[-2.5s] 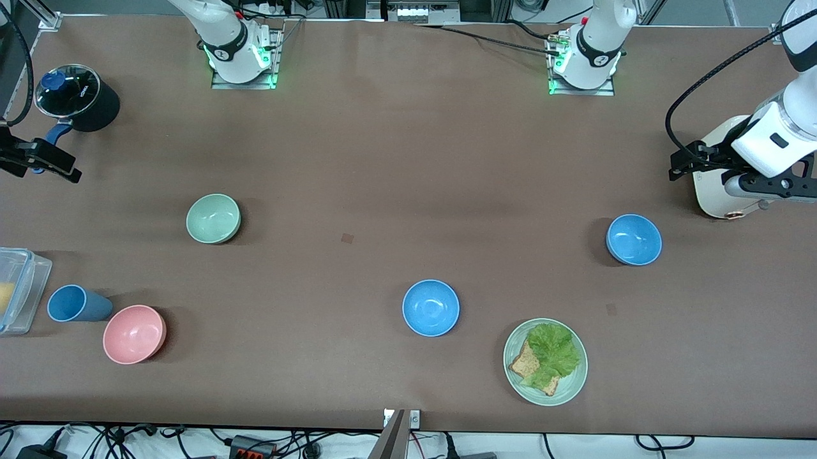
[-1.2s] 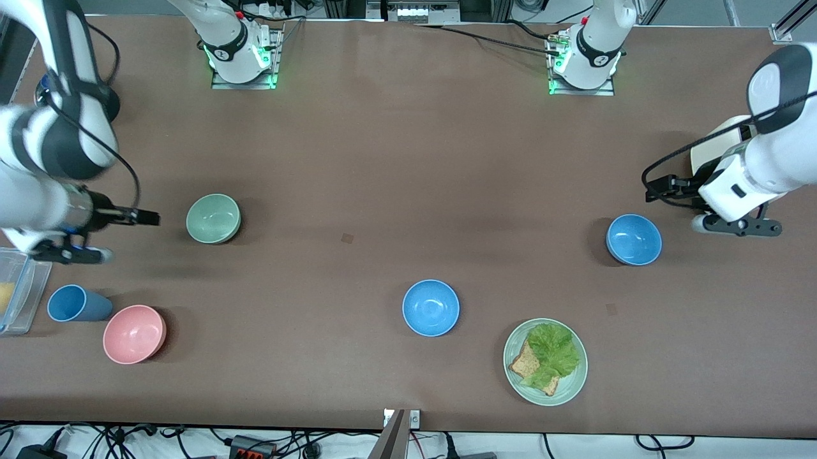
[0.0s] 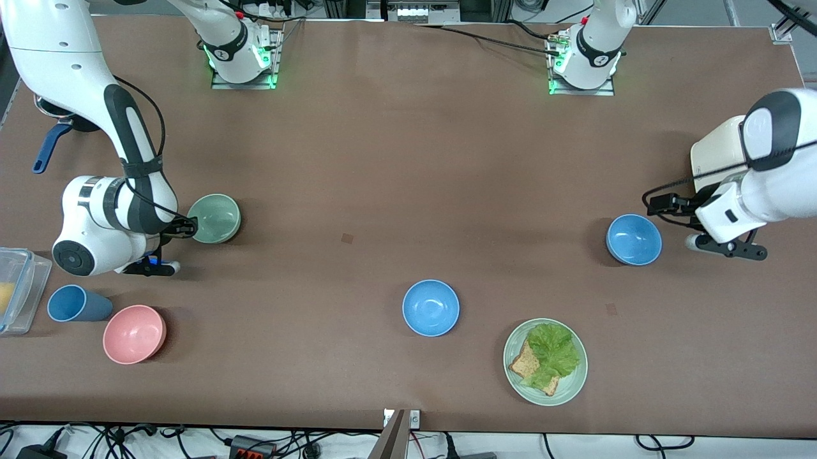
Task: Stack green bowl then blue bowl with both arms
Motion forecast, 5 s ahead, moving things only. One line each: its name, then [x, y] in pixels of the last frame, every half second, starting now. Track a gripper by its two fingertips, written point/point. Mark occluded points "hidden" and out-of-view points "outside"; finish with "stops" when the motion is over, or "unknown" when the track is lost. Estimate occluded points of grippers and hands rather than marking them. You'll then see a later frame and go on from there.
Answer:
green bowl: [213, 218] [215, 220] [244, 227] [312, 211] [377, 194] [394, 194] stops
blue bowl: [633, 240] [633, 240] [633, 240] [633, 240] [633, 240] [633, 240] [630, 239] [627, 238] [600, 225] [529, 205] [456, 195]
robot's left gripper: [649, 212]/[689, 220] [649, 228]/[684, 236] [649, 233]/[683, 242] [650, 238]/[682, 247] [646, 241]/[671, 248] [645, 245]/[663, 250] [649, 247]/[656, 249] [651, 247]/[652, 248] [635, 233]/[636, 233] [552, 206]/[553, 206] [477, 186]/[479, 186]
robot's right gripper: [177, 217]/[194, 218] [189, 216]/[192, 216] [215, 222]/[216, 222] [289, 215]/[291, 215] [350, 193]/[352, 193] [370, 192]/[371, 192] [364, 196]/[385, 195] [266, 219]/[305, 224] [177, 231]/[219, 242] [96, 225]/[137, 238] [1, 213]/[54, 220]

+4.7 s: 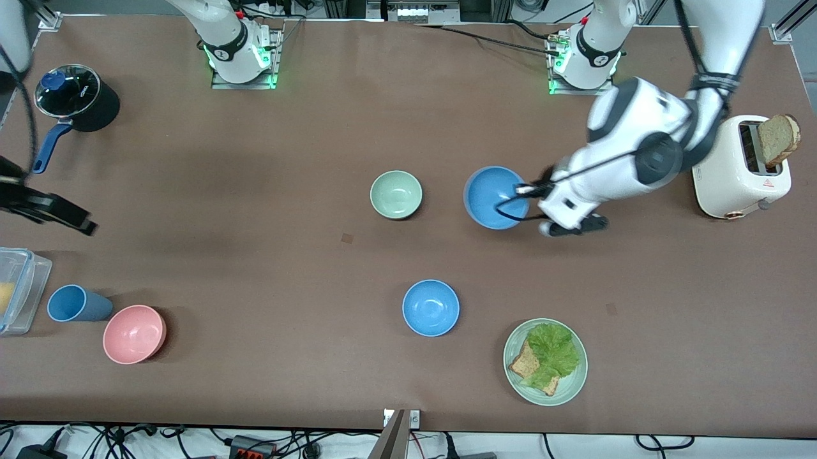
blue bowl: [495, 198] [432, 194] [408, 185] [405, 187] [403, 190] [400, 191] stops
robot's left gripper: [521, 194]/[522, 194] [453, 183]/[454, 183] [428, 168]/[429, 168] [424, 175]/[425, 174] [423, 178]/[424, 178] [417, 178]/[418, 177] [413, 177]/[415, 176] [412, 183]/[419, 178] [413, 189]/[421, 183] [431, 199]/[439, 193] [461, 206]/[473, 200]
robot's right gripper: [46, 219]/[91, 230] outside/[52, 213] [17, 192]/[68, 198] [36, 184]/[86, 189] [30, 181]/[81, 184] stops

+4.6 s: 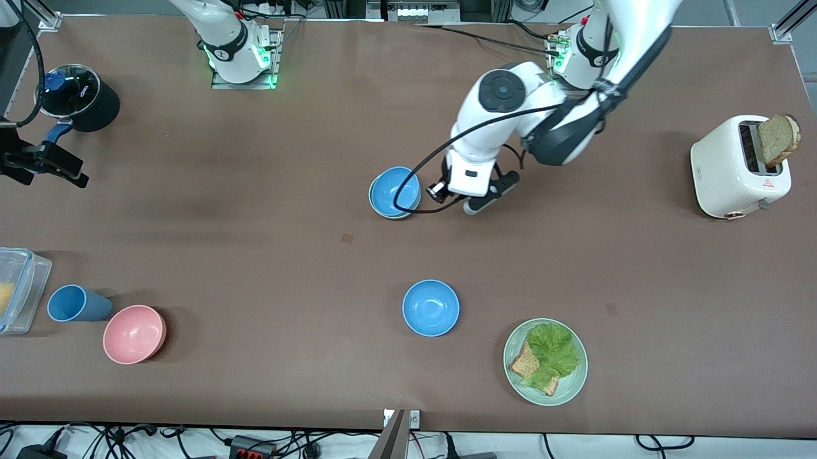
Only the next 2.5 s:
robot's left gripper: [439, 200]/[448, 194] [471, 205]/[485, 200] [573, 209]/[591, 207] [607, 203]/[647, 195] [655, 197]/[700, 192] [652, 176]/[698, 171]

